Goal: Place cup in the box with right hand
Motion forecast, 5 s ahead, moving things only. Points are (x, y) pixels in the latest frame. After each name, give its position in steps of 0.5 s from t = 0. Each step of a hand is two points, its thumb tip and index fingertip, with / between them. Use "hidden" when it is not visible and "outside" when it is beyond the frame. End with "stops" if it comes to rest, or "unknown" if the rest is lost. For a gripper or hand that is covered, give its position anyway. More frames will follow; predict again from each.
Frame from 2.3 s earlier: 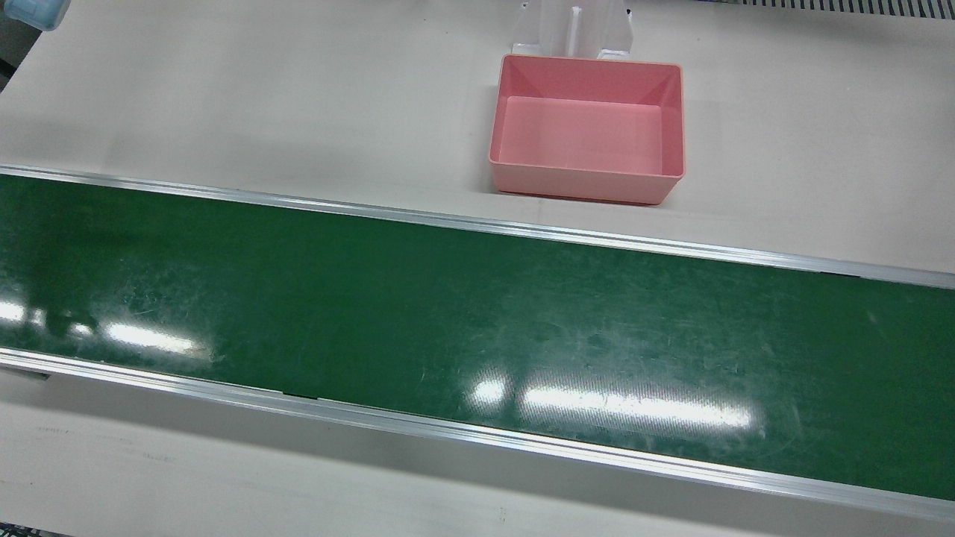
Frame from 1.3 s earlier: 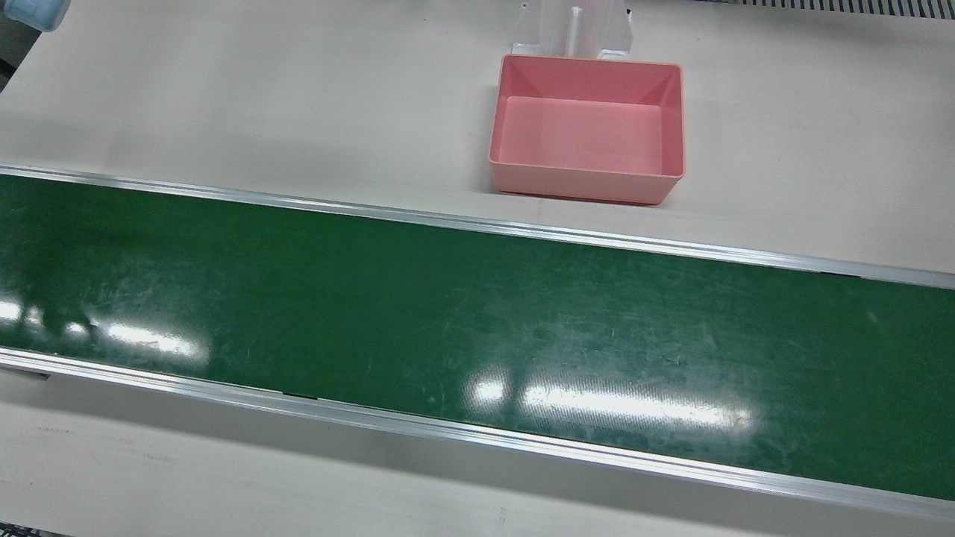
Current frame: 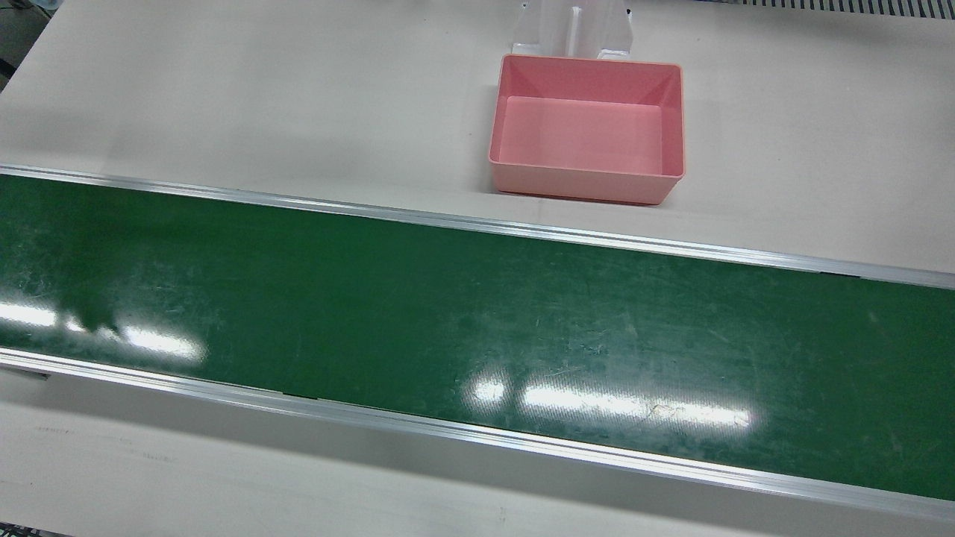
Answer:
light blue plastic cup: hidden hidden hidden hidden hidden hidden (954, 377) (946, 372) (938, 367) (904, 362) (870, 357)

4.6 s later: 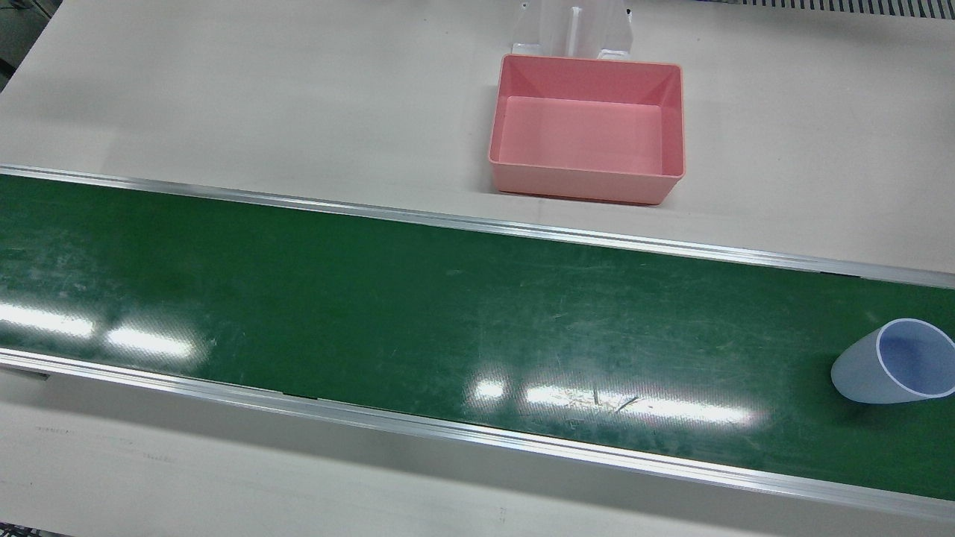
light blue plastic cup: (895, 361) (861, 356) (826, 351) (791, 347) (756, 342) (721, 337) (686, 333) (651, 328) (615, 323) (578, 318) (545, 313)
five-fingered robot hand: outside outside (61, 75)/(12, 237) (183, 124)/(131, 265) (300, 192)/(250, 308) (359, 247)/(315, 347) (340, 232)/(294, 341) (322, 216)/(272, 334) (314, 208)/(266, 328) (324, 210)/(282, 324) (331, 222)/(290, 334)

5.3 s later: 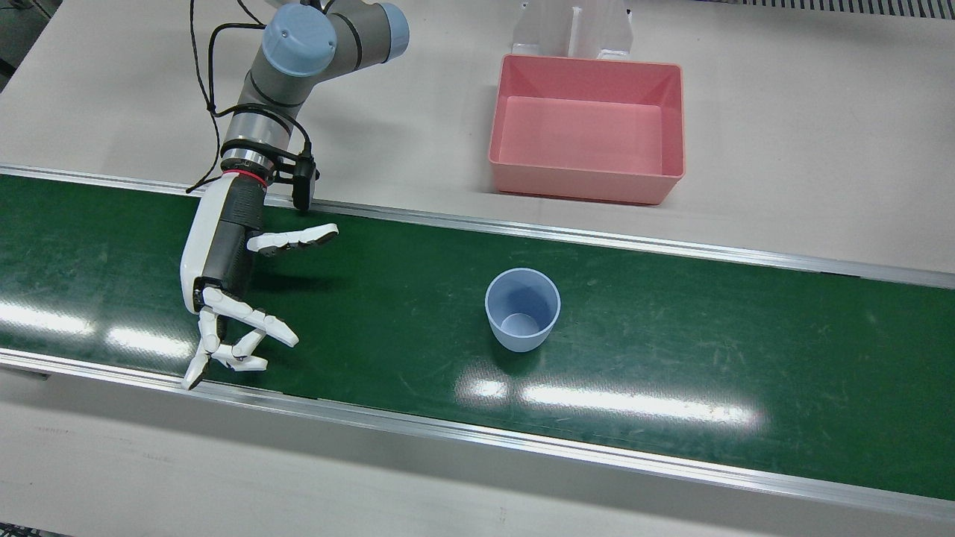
light blue plastic cup: (522, 310) (490, 306) (457, 301) (424, 297) (392, 293) (362, 289) (337, 285) (313, 282) (294, 269) (279, 252) (355, 156)
five-fingered robot hand: (336, 230)/(295, 342) (345, 228)/(305, 339) (354, 226)/(315, 337) (359, 226)/(320, 336) (356, 227)/(318, 336) (355, 227)/(319, 333) (354, 227)/(317, 335) (353, 227)/(314, 338) (344, 233)/(307, 329) (330, 244)/(297, 314) (403, 151)/(385, 211)

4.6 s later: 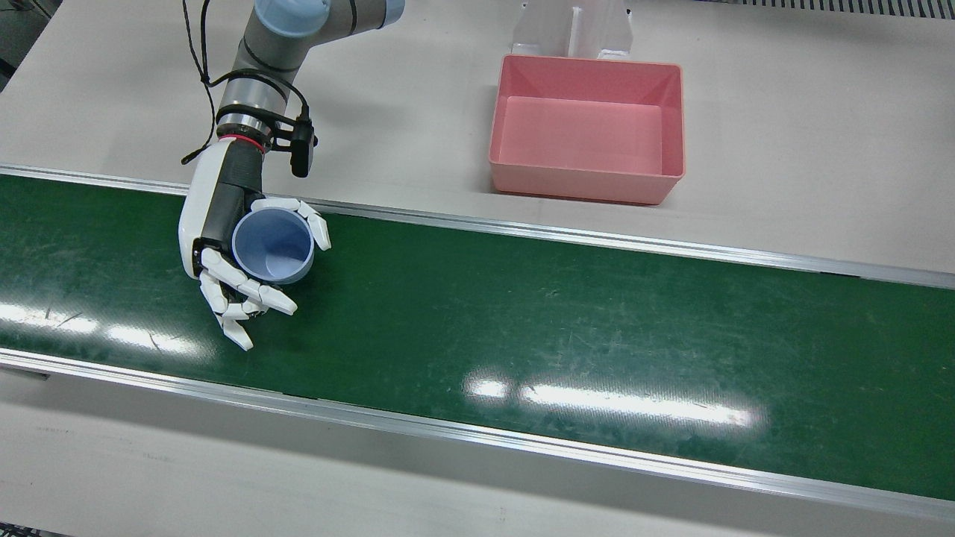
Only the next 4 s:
light blue plastic cup: (275, 248) (383, 125) (483, 17) (509, 35) (534, 53) (560, 74) (583, 100) (592, 107) (591, 100)
five-fingered robot hand: (327, 246)/(294, 310) (429, 119)/(416, 178) (523, 4)/(529, 60) (540, 4)/(552, 77) (558, 4)/(574, 94) (564, 4)/(585, 101) (537, 1)/(561, 74) (409, 4)/(411, 78) (213, 10)/(174, 104)

